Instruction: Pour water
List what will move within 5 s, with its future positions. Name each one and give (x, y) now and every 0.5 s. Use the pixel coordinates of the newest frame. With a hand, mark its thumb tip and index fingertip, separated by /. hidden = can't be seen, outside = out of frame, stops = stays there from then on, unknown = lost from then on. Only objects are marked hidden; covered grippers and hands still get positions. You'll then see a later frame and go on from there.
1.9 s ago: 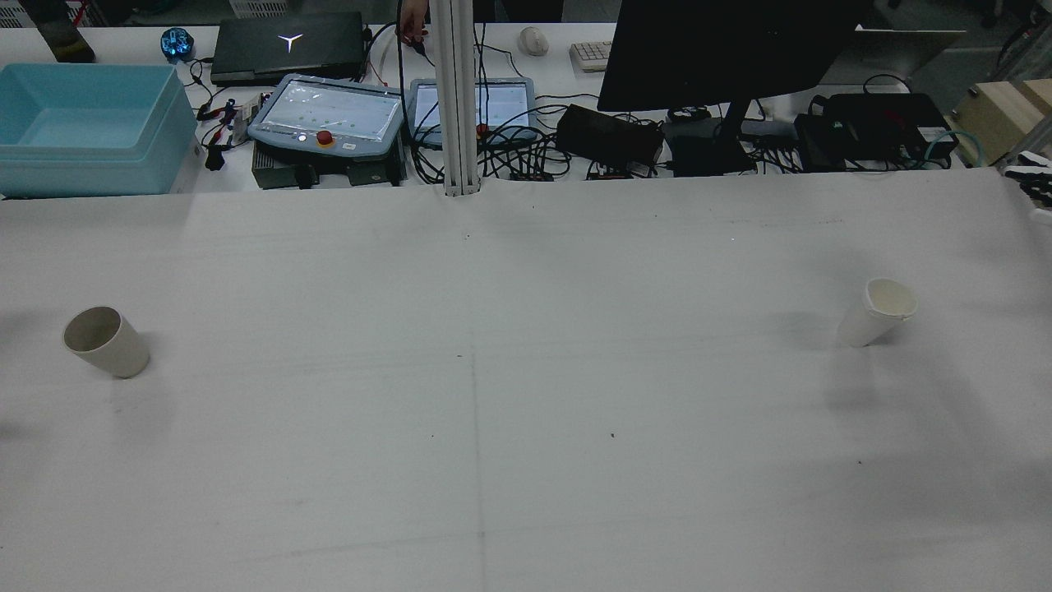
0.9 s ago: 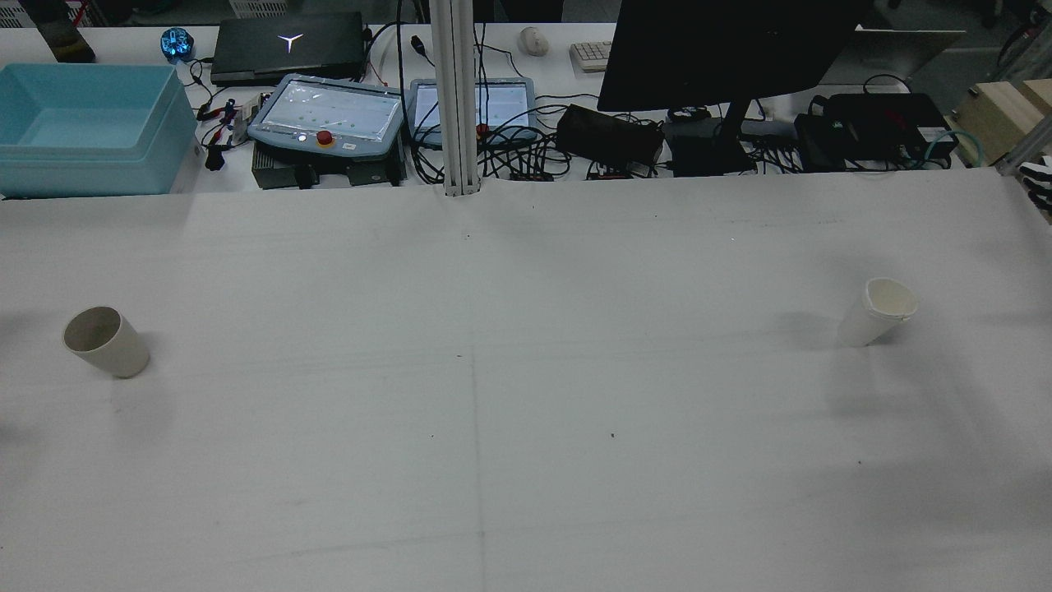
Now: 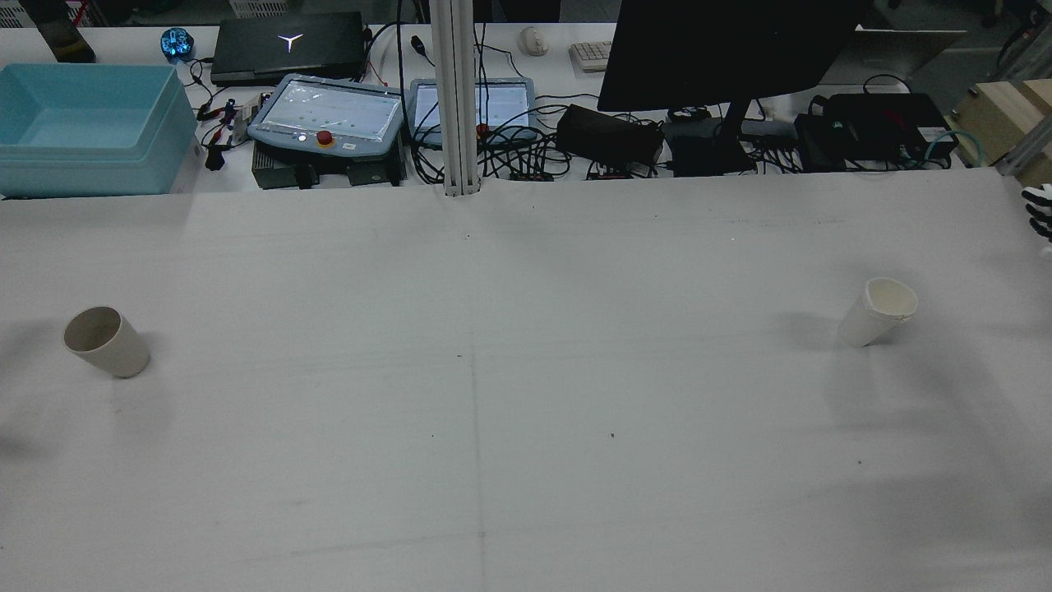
beige cup: (107, 342) (107, 342) (107, 342) (107, 342) (107, 342) (107, 342) (108, 342) (113, 344) (118, 342) (122, 337) (130, 325)
left robot hand: outside (28, 403)/(61, 275) (54, 387)/(70, 272) (75, 377)/(90, 262) (85, 377)/(101, 259) (94, 379)/(111, 262) (109, 384)/(124, 267) (125, 381)/(145, 277) (129, 378)/(156, 311) (141, 365)/(157, 310) (155, 346)/(163, 302)
right robot hand: (1041, 250)/(1022, 192) (1026, 257)/(998, 204) (1018, 257)/(990, 210) (1019, 257)/(991, 209) (1020, 260)/(995, 208) (1022, 261)/(995, 210) (1027, 264)/(999, 210) (1031, 268)/(1007, 206) (1033, 269)/(1011, 206) (1034, 264)/(1014, 201) (1030, 261)/(1011, 197)

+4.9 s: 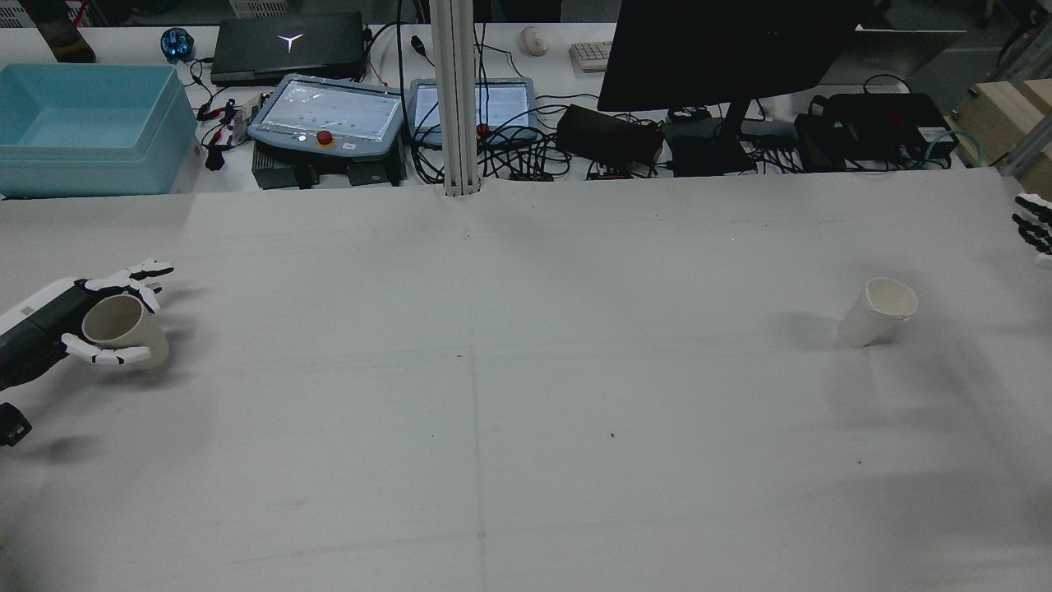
beige cup: (125, 332) (140, 300) (137, 283) (133, 274) (130, 273) (127, 274) (126, 273) (128, 270) (270, 283) (422, 298) (551, 338)
white paper cup: (878, 312) (878, 312) (878, 312) (878, 312) (877, 312) (872, 314) (892, 306) (937, 287) (955, 206) (971, 121) (856, 129)
left robot hand: (150, 354)/(158, 309) (166, 319)/(175, 277) (161, 298)/(168, 257) (156, 287)/(163, 246) (153, 286)/(159, 245) (149, 287)/(156, 246) (148, 286)/(156, 245) (151, 281)/(158, 240) (295, 305)/(303, 261) (449, 330)/(460, 283) (574, 380)/(588, 326)
right robot hand: (1036, 260)/(1016, 197) (995, 274)/(980, 204) (935, 311)/(919, 229) (905, 334)/(887, 246) (887, 340)/(872, 252) (863, 338)/(854, 269) (874, 326)/(866, 269) (907, 307)/(897, 239) (914, 235)/(915, 162) (919, 158)/(931, 81) (820, 171)/(825, 94)

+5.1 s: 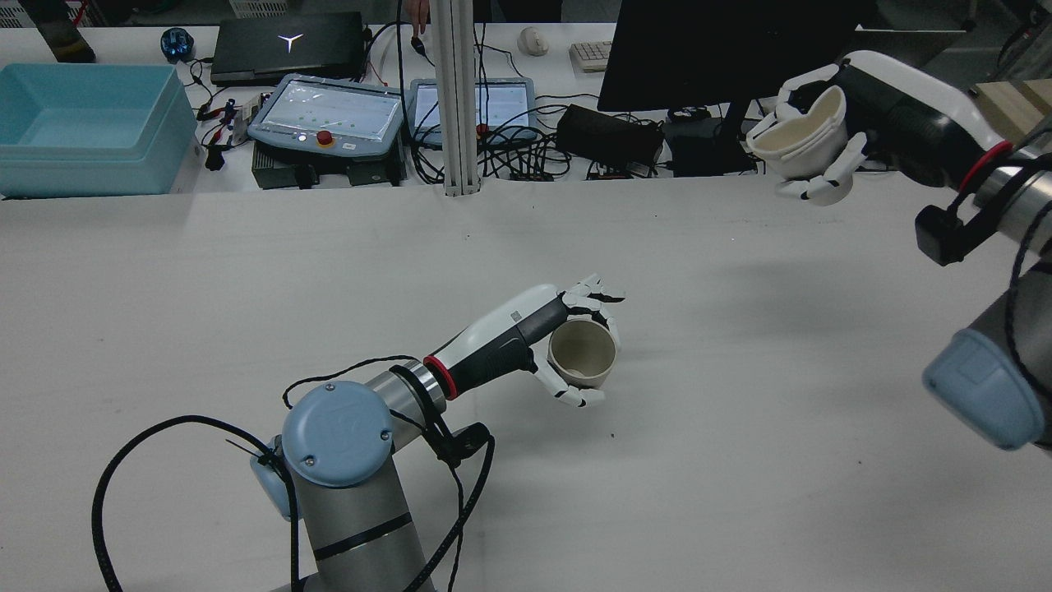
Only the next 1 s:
beige cup: (582, 352) (606, 343) (599, 331)
white paper cup: (807, 145) (679, 259) (802, 197)
left robot hand: (603, 396)/(618, 340) (628, 386)/(640, 326) (622, 372)/(635, 319)
right robot hand: (779, 187)/(779, 110) (659, 297)/(649, 223) (770, 240)/(772, 158)

